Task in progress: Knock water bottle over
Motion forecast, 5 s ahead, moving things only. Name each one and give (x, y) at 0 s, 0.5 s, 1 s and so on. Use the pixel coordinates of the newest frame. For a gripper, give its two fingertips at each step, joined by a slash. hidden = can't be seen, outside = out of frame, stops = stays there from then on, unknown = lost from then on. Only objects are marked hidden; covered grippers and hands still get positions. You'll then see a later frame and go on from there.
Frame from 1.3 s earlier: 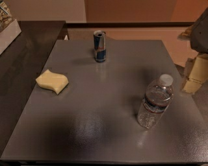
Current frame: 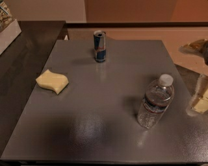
clear plastic water bottle: (155, 102) (155, 102) (155, 102) (155, 101) (155, 100) (158, 92) (158, 86) (159, 87) (155, 88) (149, 88) (146, 96)
robot gripper: (180, 50)/(189, 113) (168, 58)/(177, 121) (158, 67)/(163, 123) (149, 77)/(150, 119) (147, 81)/(147, 111) (149, 77)/(149, 102) (150, 73)/(151, 96) (149, 76)/(153, 97) (146, 78)/(149, 98) (141, 81)/(143, 99) (138, 82)/(142, 105)

